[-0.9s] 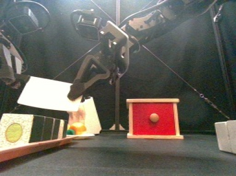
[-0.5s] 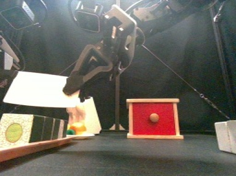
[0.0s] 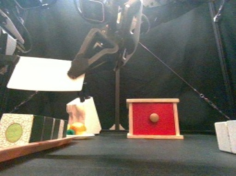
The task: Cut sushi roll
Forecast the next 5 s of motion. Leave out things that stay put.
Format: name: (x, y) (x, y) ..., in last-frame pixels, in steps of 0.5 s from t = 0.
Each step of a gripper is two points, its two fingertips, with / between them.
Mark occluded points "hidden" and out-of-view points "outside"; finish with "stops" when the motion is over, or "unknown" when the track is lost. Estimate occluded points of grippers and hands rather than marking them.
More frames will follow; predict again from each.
toy cleaver with white blade and black handle: (41, 73) (49, 63) (46, 76) (43, 88) (40, 94) (37, 96) (36, 97) (38, 97) (37, 100) (32, 112) (30, 118)
left gripper: (4, 62)/(8, 69) (7, 56)/(13, 63) (4, 68)/(9, 75) (1, 79)/(4, 87) outside outside outside (0, 83)/(4, 90) outside outside outside
right gripper: (70, 76)/(74, 77) (77, 65)/(80, 66) (75, 77)/(78, 77) (72, 89)/(76, 89) (71, 95)/(74, 95) (68, 99)/(72, 99) (66, 100)/(70, 100) (67, 102)/(70, 102) (67, 105)/(71, 105) (65, 115)/(68, 115) (62, 124)/(66, 123)

